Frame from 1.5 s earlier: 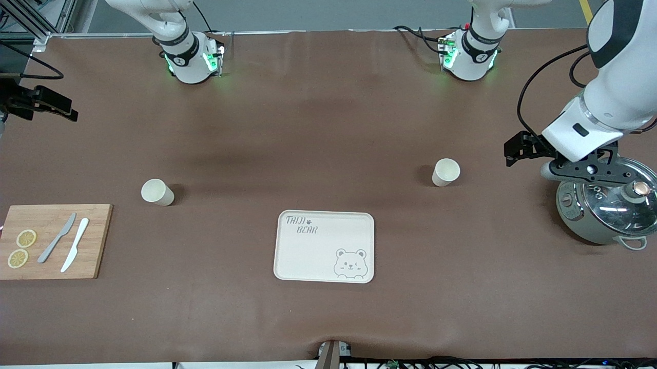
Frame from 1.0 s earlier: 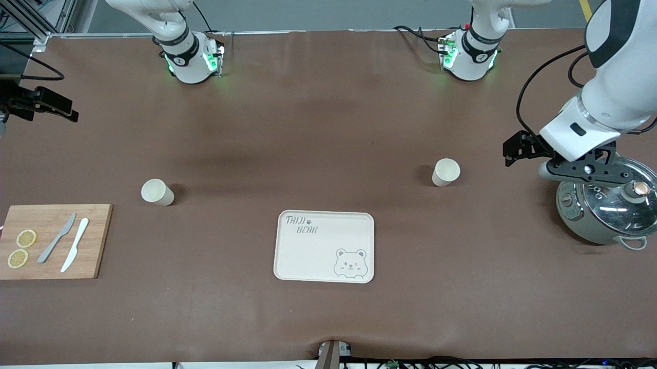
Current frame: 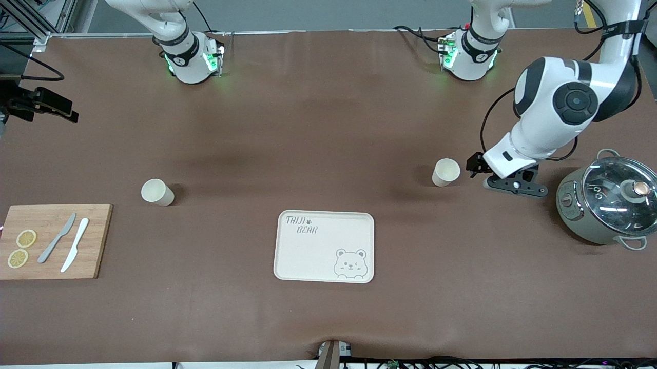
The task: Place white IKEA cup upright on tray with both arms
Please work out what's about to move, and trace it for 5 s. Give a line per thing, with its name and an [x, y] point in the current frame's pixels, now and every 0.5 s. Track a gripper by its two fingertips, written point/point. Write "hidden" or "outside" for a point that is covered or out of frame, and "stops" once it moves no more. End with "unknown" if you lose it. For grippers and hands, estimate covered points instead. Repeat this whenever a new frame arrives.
white cup: [446, 172] [446, 172] [446, 172] [446, 172] [446, 172] [445, 173] [445, 175] [444, 184] [426, 195] [393, 207] [365, 216]
robot's left gripper: [473, 175]/[506, 182] [461, 176]/[491, 182] [453, 177]/[481, 184] [449, 177]/[476, 183] [442, 173]/[468, 178] [445, 174]/[466, 178] [454, 178]/[455, 178] [454, 187]/[455, 187] [437, 199]/[438, 199] [404, 211]/[405, 212] [373, 220]/[374, 220]

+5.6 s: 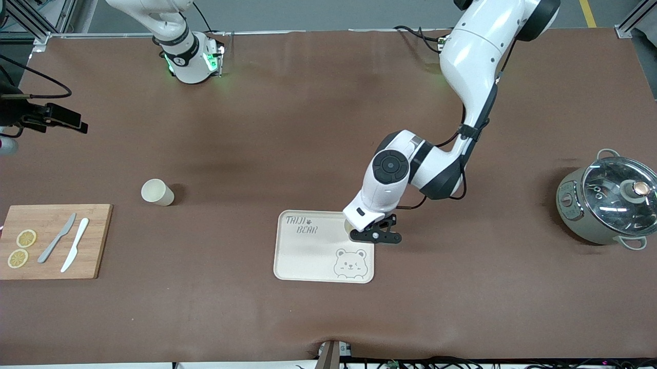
robot's left gripper: [367, 228]/[368, 228] [363, 235]/[365, 235] [362, 237]/[363, 237] [361, 237]/[362, 237] [355, 238]/[366, 239] [346, 237]/[374, 239] [350, 236]/[381, 238] [410, 231]/[446, 235] [481, 220]/[520, 226] [498, 198]/[537, 204] [498, 173]/[536, 179]
robot's right gripper: [48, 129]/[86, 129] [56, 137]/[93, 138] [77, 153]/[111, 154] [93, 175]/[125, 177] [108, 187]/[137, 189] [113, 187]/[140, 190] [122, 188]/[148, 191] [134, 189]/[153, 191] [146, 190]/[147, 190] [145, 190]/[146, 190] [140, 190]/[141, 190]

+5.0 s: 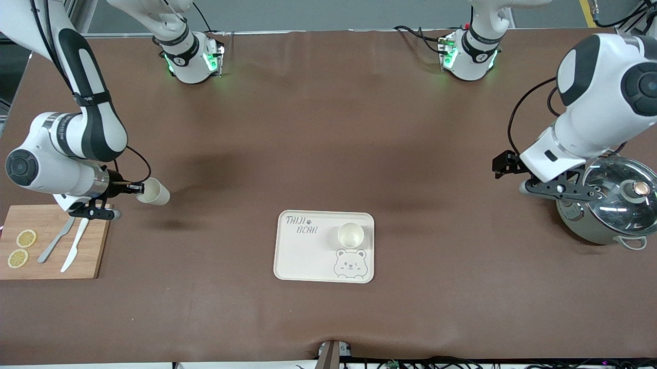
white cup: [153, 192] [158, 194] [196, 202] [224, 212] [241, 215] [263, 216] [285, 223] [295, 227] stops
robot's left gripper: [498, 175]/[536, 181] [499, 154]/[538, 160] [498, 147]/[536, 153] [499, 143]/[536, 148] [499, 143]/[536, 148] [498, 142]/[535, 148] [499, 144]/[536, 149] [499, 147]/[537, 153] stops
robot's right gripper: [140, 190]/[141, 190] [145, 193]/[146, 193] [187, 198]/[188, 198] [213, 207]/[214, 207] [231, 209]/[232, 209] [254, 209]/[255, 209] [280, 216]/[281, 217] [289, 220]/[289, 221] [290, 221]/[291, 222] [278, 215]/[293, 228] [245, 201]/[268, 223]

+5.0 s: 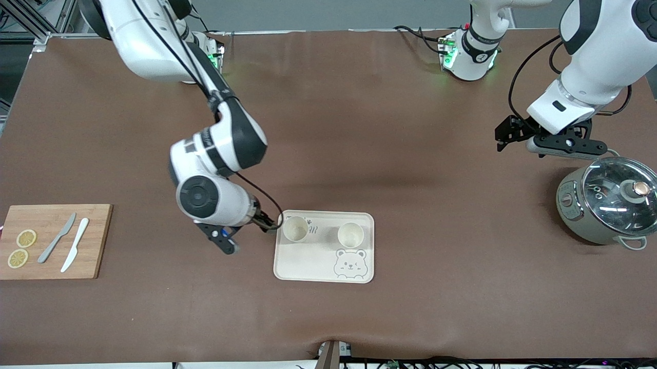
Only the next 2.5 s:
robot's right gripper: [248, 202]/[271, 223] [198, 187]/[225, 208] [134, 172]/[169, 184] [78, 158]/[117, 160] [60, 138]/[101, 133] [37, 131]/[80, 121]

